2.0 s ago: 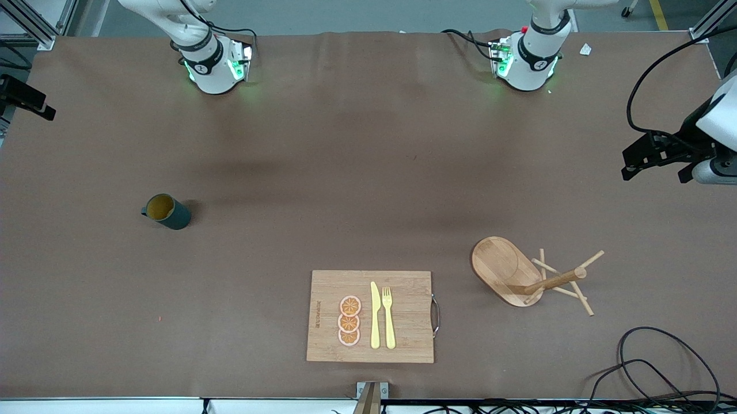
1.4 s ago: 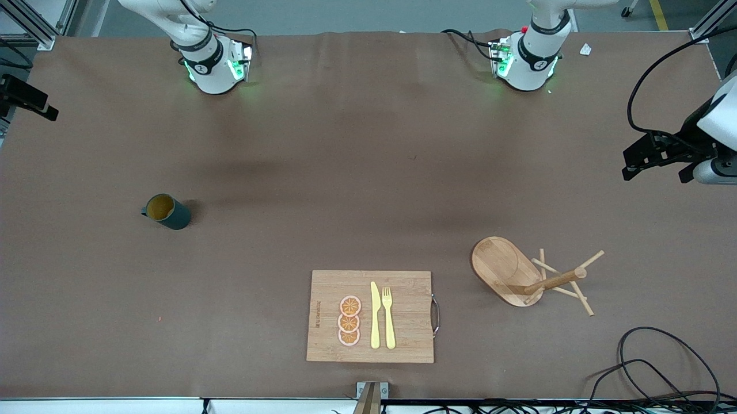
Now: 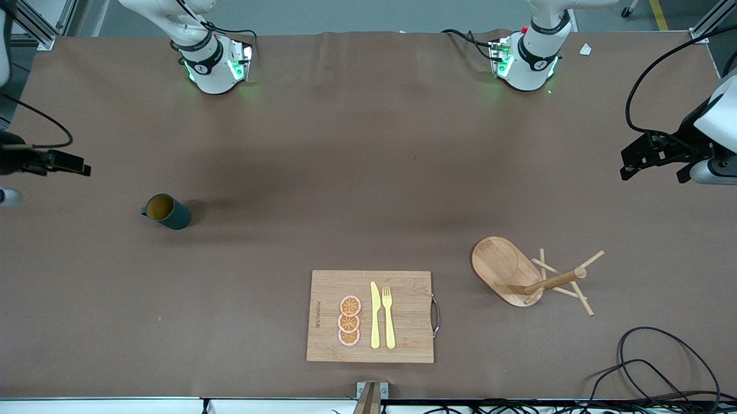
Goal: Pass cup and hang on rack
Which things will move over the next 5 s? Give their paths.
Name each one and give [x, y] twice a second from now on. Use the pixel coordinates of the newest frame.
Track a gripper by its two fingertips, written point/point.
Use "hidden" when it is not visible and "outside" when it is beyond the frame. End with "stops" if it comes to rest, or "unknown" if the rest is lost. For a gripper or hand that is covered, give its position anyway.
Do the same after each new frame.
dark teal mug: [167, 212] [167, 212] [167, 212] [167, 212] [174, 210] [192, 204] [258, 198] [310, 197] [351, 195] [380, 193] [387, 193]
robot's right gripper: [46, 170]/[87, 170] [88, 204]/[123, 193] [123, 220]/[151, 203] [142, 225]/[162, 208] [155, 217]/[156, 216] [175, 210]/[177, 209] [242, 200]/[244, 200] [297, 193]/[298, 193] [338, 194]/[339, 194] [367, 192]/[369, 192] [377, 189]/[378, 189]

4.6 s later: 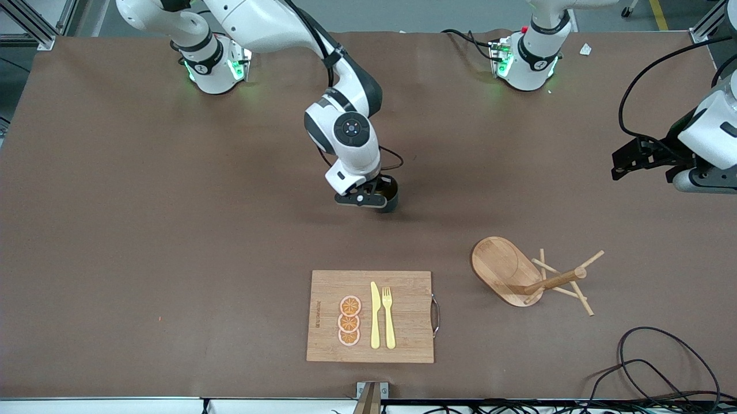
robot's left gripper: [616, 176]/[666, 178] [615, 176]/[665, 179] [615, 176]/[665, 179] [612, 175]/[661, 176] [557, 165]/[604, 158] [445, 150]/[483, 129] [390, 155]/[417, 132] [371, 172]/[395, 150] [367, 184]/[389, 164] [366, 191]/[387, 172] [376, 190]/[384, 183]
robot's right gripper: [370, 191]/[371, 191] [377, 189]/[379, 189] [371, 188]/[391, 190] [346, 183]/[379, 185] [227, 198]/[264, 197] [125, 195]/[164, 192] [58, 182]/[100, 181] [34, 176]/[79, 176] [42, 169]/[86, 168] [40, 157]/[85, 156] [38, 133]/[83, 132]

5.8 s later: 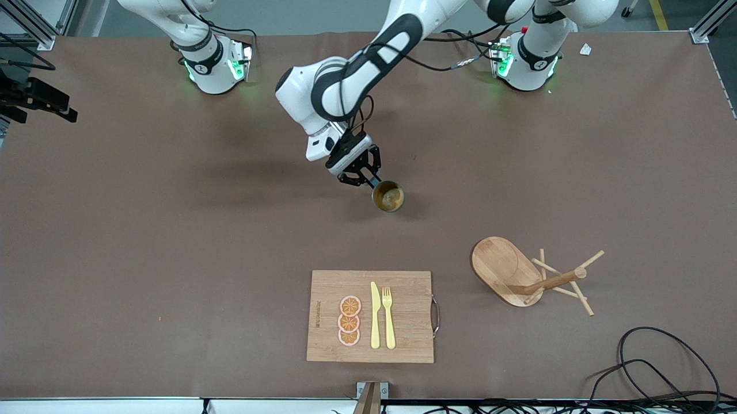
dark teal mug: [388, 194] [400, 184] [425, 183] [480, 205] [516, 226] [521, 242] [534, 253] [536, 258] [535, 261] stops
robot's left gripper: [375, 188]/[380, 183] [380, 170]/[387, 164] [412, 167]/[419, 161] [501, 191]/[506, 185] [530, 218]/[532, 212] [536, 235]/[536, 229] [550, 244]/[550, 239] [554, 248]/[553, 242] [560, 254]/[558, 240] [590, 252]/[587, 226] [596, 212]/[618, 198]
robot's right gripper: [28, 119]/[75, 118] [26, 112]/[73, 111] [28, 111]/[75, 109] [24, 107]/[72, 106] [15, 97]/[65, 96] stops

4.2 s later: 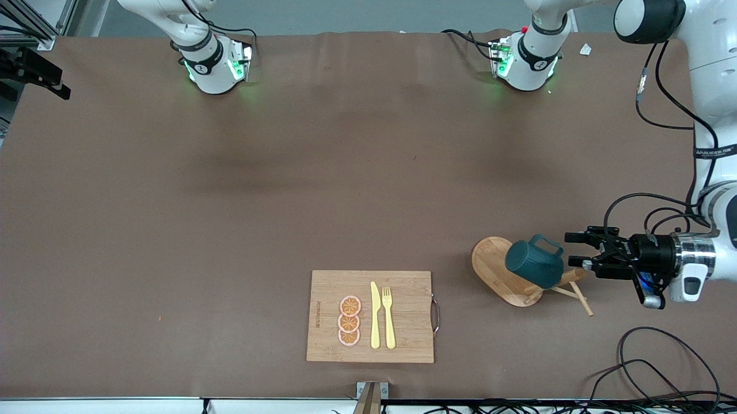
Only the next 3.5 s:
robot's left gripper: [568, 259]/[565, 238] [598, 236]/[602, 212] [609, 203]/[641, 193] [624, 172]/[671, 166] [617, 160]/[665, 155] [621, 152]/[669, 146] [628, 141]/[677, 136] [637, 141]/[687, 138]

